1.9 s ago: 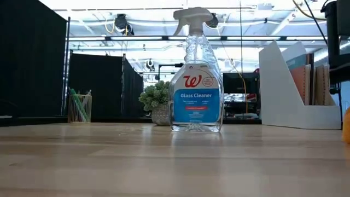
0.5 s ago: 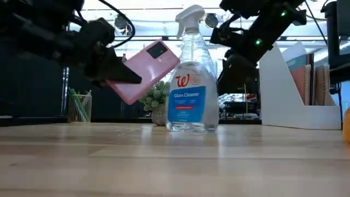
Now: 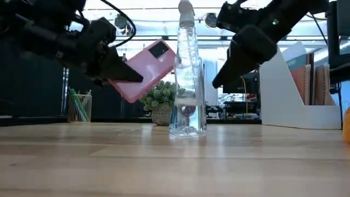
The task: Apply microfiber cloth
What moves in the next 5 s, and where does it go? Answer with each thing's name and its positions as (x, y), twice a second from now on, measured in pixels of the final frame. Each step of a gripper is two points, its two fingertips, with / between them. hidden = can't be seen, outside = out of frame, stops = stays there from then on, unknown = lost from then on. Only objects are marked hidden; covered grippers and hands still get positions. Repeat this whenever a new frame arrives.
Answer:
pink smartphone: (144, 71) (143, 36) (143, 23) (144, 24) (154, 28) (166, 34) (172, 37) (174, 38) stops
left gripper: (142, 79)/(137, 80) (143, 45)/(137, 47) (144, 31)/(138, 35) (145, 32)/(139, 36) (155, 37)/(149, 40) (167, 43)/(161, 45) (173, 46)/(167, 48) (174, 47)/(168, 49) stops
right gripper: (214, 86)/(218, 86) (205, 32)/(208, 41) (195, 15)/(201, 26) (184, 22)/(195, 30) (180, 21)/(190, 29) (177, 19)/(186, 27) (178, 17)/(187, 26) (181, 15)/(190, 25) (184, 14)/(193, 25) (184, 14)/(193, 27) (184, 17)/(192, 28)

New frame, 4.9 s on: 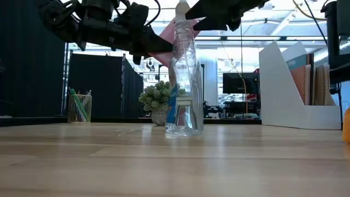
glass cleaner spray bottle: (184, 77) (182, 77) (174, 77) (174, 76) (173, 76) (172, 76) (176, 77) (184, 76) (180, 77) (185, 77) (202, 77)
pink smartphone: (174, 39) (173, 40) (171, 40) (172, 40) (172, 39) (170, 32) (171, 32) (171, 32) (171, 32) (169, 47) (166, 54)
left gripper: (175, 48)/(169, 50) (173, 48)/(168, 50) (171, 48)/(166, 50) (171, 48)/(166, 50) (171, 46)/(165, 49) (170, 40)/(164, 43) (170, 39)/(165, 42) (172, 39)/(166, 42) (171, 39)/(165, 42) (168, 55)/(163, 57) (164, 63)/(158, 65)
right gripper: (185, 16)/(193, 28) (179, 17)/(188, 28) (167, 21)/(180, 33) (171, 18)/(182, 28) (170, 18)/(179, 27) (170, 20)/(178, 28) (172, 25)/(182, 32) (175, 23)/(187, 28) (175, 21)/(188, 31) (182, 37)/(197, 45) (197, 50)/(210, 51)

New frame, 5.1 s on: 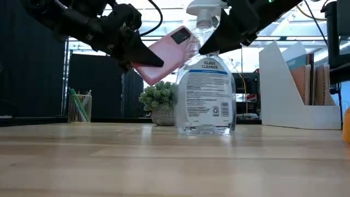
glass cleaner spray bottle: (206, 77) (208, 74) (210, 72) (212, 70) (212, 70) (212, 70) (216, 68) (222, 66) (227, 64) (222, 63) (221, 63)
pink smartphone: (166, 55) (170, 61) (175, 68) (179, 74) (179, 74) (178, 73) (178, 72) (178, 71) (177, 69) (175, 67) (163, 90)
left gripper: (163, 64)/(157, 66) (169, 70)/(163, 72) (175, 76)/(169, 78) (180, 83)/(174, 84) (180, 82)/(174, 83) (179, 81)/(173, 82) (179, 80)/(173, 81) (178, 78)/(172, 80) (178, 77)/(172, 78) (177, 73)/(171, 76) (159, 96)/(154, 96)
right gripper: (200, 52)/(212, 51) (211, 58)/(219, 59) (221, 64)/(226, 67) (232, 70)/(233, 75) outside outside outside outside (270, 69)/(272, 54) (259, 80)/(256, 74) (262, 92)/(259, 89)

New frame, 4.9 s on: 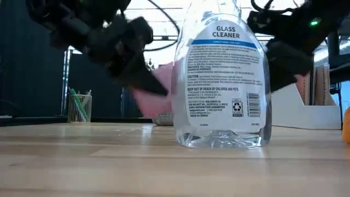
pink smartphone: (168, 88) (143, 99) (129, 105) (126, 99) (126, 89) (127, 86) (120, 91) (115, 88) (121, 44) (128, 18) (136, 18)
left gripper: (167, 93)/(161, 94) (129, 107)/(127, 105) (107, 114)/(107, 111) (107, 109)/(107, 107) (105, 100)/(105, 98) (107, 96)/(107, 95) (95, 102)/(98, 100) (86, 99)/(90, 96) (96, 53)/(98, 55) (109, 26)/(108, 31) (123, 27)/(120, 31)
right gripper: (259, 92)/(253, 89) (277, 93)/(281, 89) (287, 93)/(297, 88) (273, 100)/(280, 95) (251, 107)/(249, 103) (245, 111)/(241, 108) (246, 95)/(241, 93) (247, 78)/(242, 77) outside outside outside

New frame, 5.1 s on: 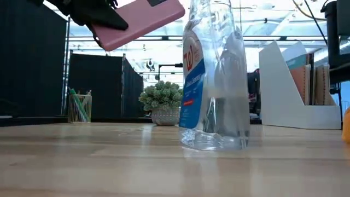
glass cleaner spray bottle: (214, 62) (201, 64) (200, 64) (202, 62) (197, 64) (197, 64) (197, 64) (191, 68) (181, 73) stops
pink smartphone: (138, 18) (147, 19) (173, 26) (176, 10) (175, 18) (143, 57) (74, 77) (72, 91) (100, 119) (123, 136) (132, 143)
left gripper: (126, 27)/(122, 31) (137, 28)/(132, 33) (170, 36)/(164, 39) (176, 16)/(169, 22) (174, 25)/(167, 30) (133, 63)/(129, 66) (46, 85)/(53, 85) (38, 100)/(46, 99) (77, 122)/(79, 118) (106, 125)/(97, 119) (115, 112)/(107, 106)
right gripper: outside outside outside outside outside (254, 11)/(260, 10) (257, 56)/(264, 57) (222, 91)/(228, 90) (209, 118)/(213, 115) outside outside

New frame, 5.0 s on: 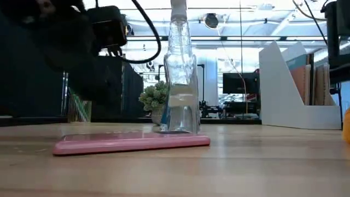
glass cleaner spray bottle: (180, 73) (180, 73) (180, 73) (176, 74) (176, 75) (175, 76) (172, 76) (169, 76) stops
pink smartphone: (132, 143) (147, 146) (146, 146) (146, 146) (146, 146) (146, 146) (149, 145) (155, 145) (161, 144) (168, 144) (171, 144)
orange microfiber cloth: (348, 126) (337, 131) (242, 90) (225, 124) (250, 129) (214, 128) (207, 124) (230, 118) (248, 117) (244, 132) (291, 121)
left gripper: (115, 112)/(107, 106) (99, 136)/(104, 134) (81, 95)/(90, 91) (104, 133)/(108, 130) (110, 141)/(113, 137) (110, 141)/(114, 137) (111, 141)/(115, 137) (114, 140)/(117, 137) (116, 140)/(120, 136) stops
right gripper: outside outside (208, 60)/(213, 57) (157, 114)/(162, 111) (190, 126)/(194, 122) (157, 110)/(162, 107) (151, 100)/(157, 98) (180, 98)/(185, 95) (200, 101)/(205, 98) (186, 123)/(191, 120) (261, 115)/(266, 111)

